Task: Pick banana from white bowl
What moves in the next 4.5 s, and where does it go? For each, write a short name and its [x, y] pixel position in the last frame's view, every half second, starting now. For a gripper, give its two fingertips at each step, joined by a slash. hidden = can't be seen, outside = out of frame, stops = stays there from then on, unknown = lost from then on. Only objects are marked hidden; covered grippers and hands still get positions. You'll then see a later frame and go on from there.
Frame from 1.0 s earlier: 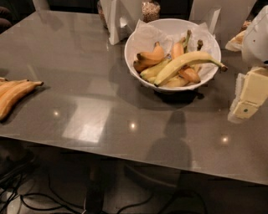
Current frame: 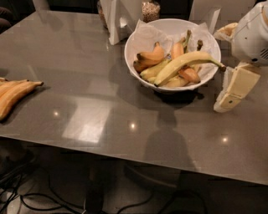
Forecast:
large yellow banana: [187, 62] [187, 62] [187, 62] [187, 62] [187, 62] [186, 63] [184, 64] [185, 63] [186, 62] [194, 65]
robot gripper: [218, 110]/[215, 36] [203, 96]/[198, 31] [187, 83]/[182, 26] [177, 73]/[170, 25] [177, 70]/[167, 32] [177, 69]/[168, 34] [179, 70]/[172, 43] [183, 70]/[176, 47] [186, 70]/[180, 53] [192, 72]/[186, 56]

